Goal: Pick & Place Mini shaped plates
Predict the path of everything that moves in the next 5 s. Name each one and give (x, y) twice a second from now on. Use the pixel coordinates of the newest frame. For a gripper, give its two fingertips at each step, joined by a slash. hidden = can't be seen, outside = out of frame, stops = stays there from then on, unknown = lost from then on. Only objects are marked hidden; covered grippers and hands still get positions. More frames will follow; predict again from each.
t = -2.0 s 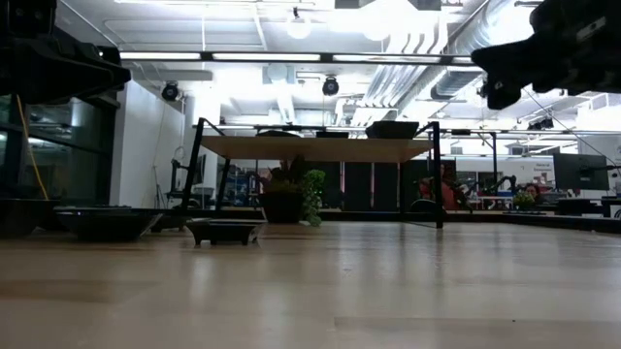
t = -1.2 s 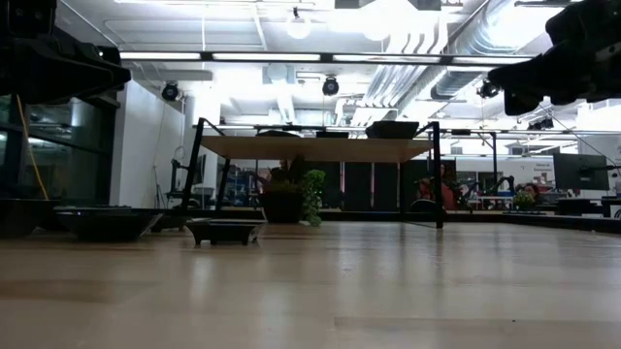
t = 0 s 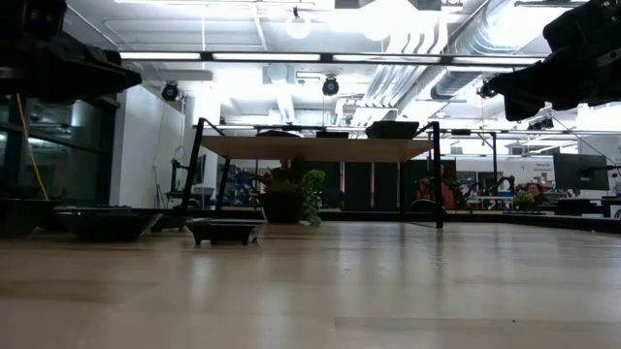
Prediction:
robot's left gripper: (139, 79)/(127, 80) (160, 82)/(159, 87) (161, 61)/(160, 68) (159, 88)/(159, 92) (155, 141)/(152, 138) (129, 193)/(125, 184) (103, 201)/(99, 193) (84, 210)/(80, 203) (52, 209)/(48, 206) (30, 218)/(28, 215) (42, 216)/(41, 212)

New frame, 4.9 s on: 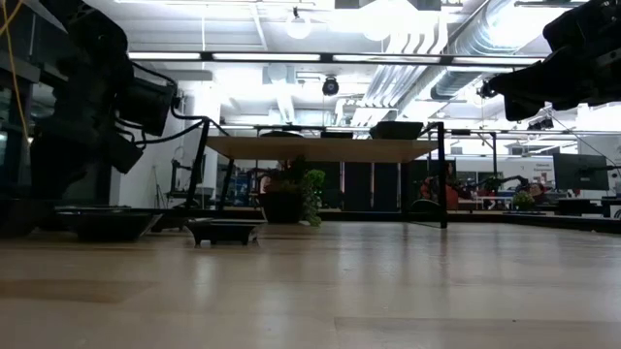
black oval mini plate: (58, 219) (54, 219) (58, 213) (82, 200) (93, 180) (145, 145) (196, 110) (230, 87) (282, 70) (293, 65) (286, 86)
robot's left gripper: (41, 216)/(40, 213) (44, 215)/(43, 214) (55, 212)/(55, 212) (86, 185)/(86, 185) (92, 164)/(92, 164) (143, 130)/(143, 130) (189, 105)/(189, 105) (224, 83)/(224, 83) (268, 70)/(268, 70) (286, 65)/(286, 65) (276, 83)/(276, 83)

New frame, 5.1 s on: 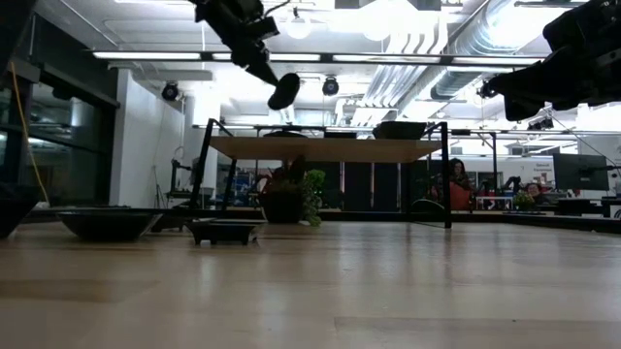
black oval mini plate: (284, 92) (281, 112) (279, 117) (279, 117) (278, 117) (274, 117) (271, 117) (274, 123) (277, 133) stops
robot's left gripper: (277, 87)/(277, 87) (282, 100)/(282, 100) (284, 102)/(284, 103) (285, 109)/(285, 109) (284, 104)/(284, 104) (279, 100)/(279, 100) (277, 105)/(277, 105) (282, 104)/(279, 105) (283, 104)/(277, 106) (269, 86)/(263, 85) (260, 23)/(252, 21)

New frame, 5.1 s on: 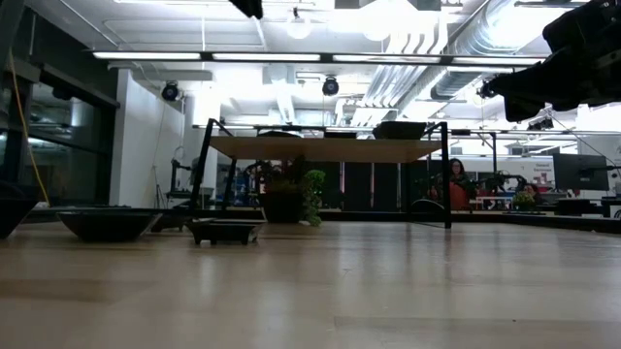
robot's left gripper: (257, 20)/(250, 19) (210, 64)/(202, 62) (134, 90)/(126, 87) (53, 130)/(42, 126) outside outside outside outside outside outside outside

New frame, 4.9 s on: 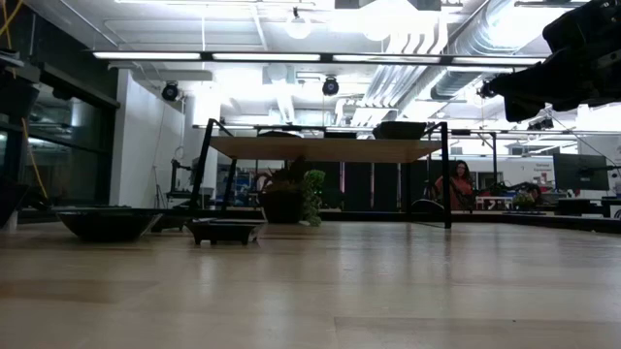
black square mini bowl: (1, 206) (2, 211) (0, 202) (0, 203) (4, 196) (22, 181) (51, 164) (147, 106) (234, 74) (308, 52) (333, 27)
robot's left gripper: outside outside outside outside outside outside (17, 152)/(17, 152) (151, 84)/(151, 84) (213, 63)/(213, 63) (294, 44)/(294, 44) (319, 19)/(319, 19)
robot's right gripper: (491, 85)/(490, 85) (491, 85)/(490, 85) (491, 85)/(490, 85) (491, 85)/(490, 85) (491, 85)/(490, 85) (490, 85)/(490, 85) (491, 85)/(490, 85) (489, 80)/(488, 80) (470, 64)/(470, 64) (461, 60)/(461, 60) (422, 46)/(422, 47)

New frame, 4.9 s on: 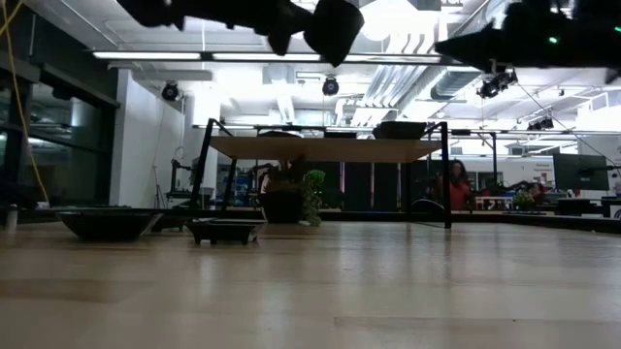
black square mini bowl: (334, 29) (331, 19) (327, 21) (326, 22) (329, 22) (332, 21) (338, 23) (342, 25) (364, 42) (383, 55) (395, 62)
robot's left gripper: (317, 20)/(317, 20) (312, 13)/(312, 13) (303, 15)/(303, 15) (303, 15)/(303, 15) (306, 14)/(306, 14) (310, 13)/(310, 13) (317, 12)/(318, 12) (318, 9)/(327, 18) (309, 9)/(319, 21) (308, 48)/(310, 59) (286, 67)/(283, 78)
robot's right gripper: (433, 49)/(434, 49) (379, 47)/(387, 48) (345, 34)/(358, 37) (338, 28)/(349, 32) (339, 27)/(345, 30) (342, 29)/(344, 30) (345, 31)/(345, 31) (346, 34)/(346, 34) (369, 48)/(369, 48) (390, 66)/(390, 66) (403, 77)/(403, 77)

